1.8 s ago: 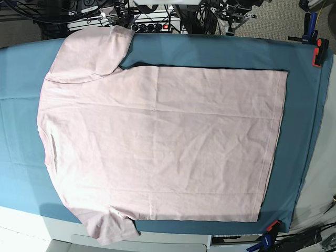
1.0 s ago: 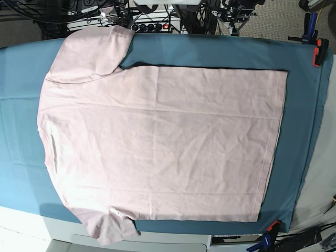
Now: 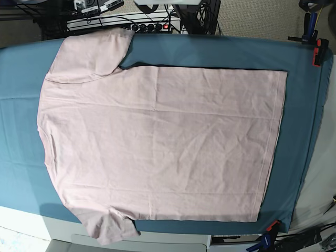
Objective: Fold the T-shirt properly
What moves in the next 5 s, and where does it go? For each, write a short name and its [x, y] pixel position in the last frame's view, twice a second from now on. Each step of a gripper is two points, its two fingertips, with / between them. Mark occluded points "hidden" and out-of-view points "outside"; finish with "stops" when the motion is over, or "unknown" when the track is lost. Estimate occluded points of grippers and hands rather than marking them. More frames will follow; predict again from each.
robot's left gripper: outside [274, 3]/[271, 1] [278, 35]/[274, 33] [278, 33]/[275, 31] [267, 38]/[260, 32] [270, 43]/[262, 37] [283, 59]/[274, 55] [301, 83]/[293, 81] [314, 93]/[307, 91] [290, 87]/[284, 86] [286, 83]/[281, 83]
robot's right gripper: outside [32, 21]/[31, 21] [46, 34]/[44, 32] [38, 47]/[33, 42] [51, 60]/[46, 56] [75, 61]/[70, 58] [82, 54]/[82, 54] stops

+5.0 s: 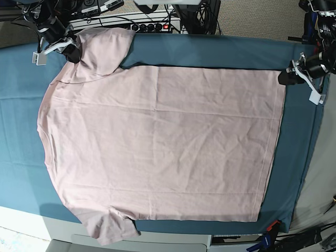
pale pink T-shirt: [155, 137] [156, 137] [159, 132] [161, 124] [157, 109] [154, 103] [152, 100] [152, 102] [153, 111] [153, 123] [152, 127]
robot's left gripper: [286, 83]/[281, 83] [281, 80]/[280, 80] [281, 76]/[281, 76] [291, 58]/[291, 58] [285, 36]/[284, 36] [275, 22]/[275, 22] [274, 18]/[273, 18] [268, 30]/[268, 30] [278, 68]/[277, 67] [285, 92]/[284, 92] [285, 99]/[284, 98]
robot's right gripper: [83, 55]/[83, 54] [84, 53]/[83, 53] [85, 49]/[84, 48] [77, 38]/[77, 38] [63, 19]/[63, 19] [63, 14]/[62, 14] [63, 10]/[63, 10] [67, 24]/[67, 24] [67, 70]/[66, 70] [68, 101]/[67, 101] [58, 104]/[57, 104]

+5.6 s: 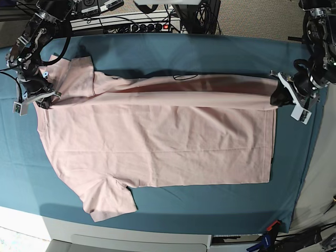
robot's left gripper: [275, 107]/[274, 106] [286, 113]/[277, 109] [314, 117]/[300, 112] [329, 110]/[315, 105] stops
robot's right gripper: [51, 102]/[50, 102] [59, 105]/[47, 102] [42, 97]/[30, 92] [52, 61]/[43, 55] [65, 68]/[60, 65] [74, 63]/[74, 63] [76, 62]/[74, 61] [79, 60]/[77, 59] [79, 66]/[79, 66] [75, 113]/[74, 113] [78, 146]/[70, 145]

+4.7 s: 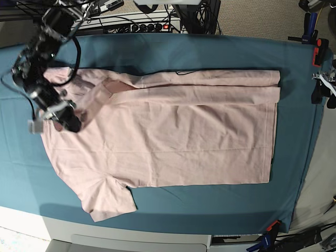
robot's left gripper: [328, 108]/[314, 104] [328, 108]/[314, 104] [326, 103]/[312, 98] [325, 103]/[311, 98] [325, 103]/[311, 98] [325, 102]/[311, 97] [318, 93]/[305, 90] [309, 80]/[298, 80] [287, 83]/[276, 81] [275, 81]/[264, 79] [272, 77]/[271, 76]
robot's right gripper: [82, 127]/[82, 127] [78, 144]/[70, 144] [32, 93]/[25, 90] [44, 72]/[41, 67] [47, 74]/[45, 70] [47, 75]/[44, 70] [61, 75]/[60, 74] [62, 79]/[61, 78] stops

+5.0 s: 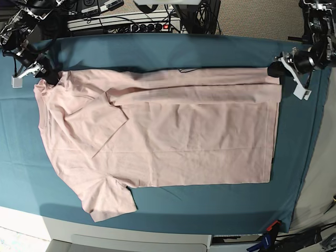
pale pink T-shirt: [154, 129] [155, 123] [156, 118] [156, 112] [156, 107] stops
robot's left gripper: [272, 77]/[271, 76] [274, 64]/[273, 64] [280, 56]/[279, 55] [282, 52]/[281, 52] [283, 51]/[278, 49] [312, 58]/[302, 53] outside/[332, 121] [309, 158]/[301, 159] [282, 157]/[275, 160] [284, 153]/[277, 156] [279, 155]/[272, 158]
robot's right gripper: [61, 79]/[60, 79] [57, 65]/[56, 65] [57, 58]/[57, 57] [57, 47]/[56, 47] [55, 49]/[53, 47] [21, 58]/[19, 54] [10, 112]/[4, 108] [50, 167]/[41, 166] [65, 166]/[57, 163] [65, 166]/[57, 163] [67, 167]/[60, 164]

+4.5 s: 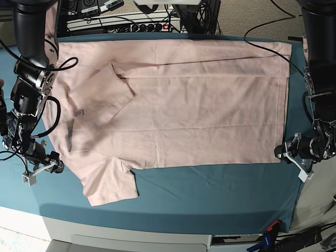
pale pink T-shirt: [156, 107] [156, 107] [156, 107] [156, 107] [156, 107] [157, 107] [157, 107] [157, 106] [158, 101] [158, 95] [156, 91]
robot's left gripper: [284, 153]/[277, 156] [279, 155]/[272, 158] [271, 156]/[270, 157] [274, 155]/[274, 155] [273, 155]/[273, 155] [273, 155]/[273, 155] [273, 155]/[273, 155] [276, 156]/[276, 156] [287, 150]/[287, 150] [289, 138]/[289, 138] [293, 123]/[292, 123]
robot's right gripper: [65, 166]/[57, 163] [67, 167]/[60, 164] [65, 169]/[57, 166] [54, 164]/[43, 159] [71, 154]/[60, 150] [68, 157]/[64, 156] [70, 155]/[69, 155] [67, 142]/[67, 142] [57, 123]/[56, 124] [49, 116]/[48, 116] [50, 108]/[50, 108]

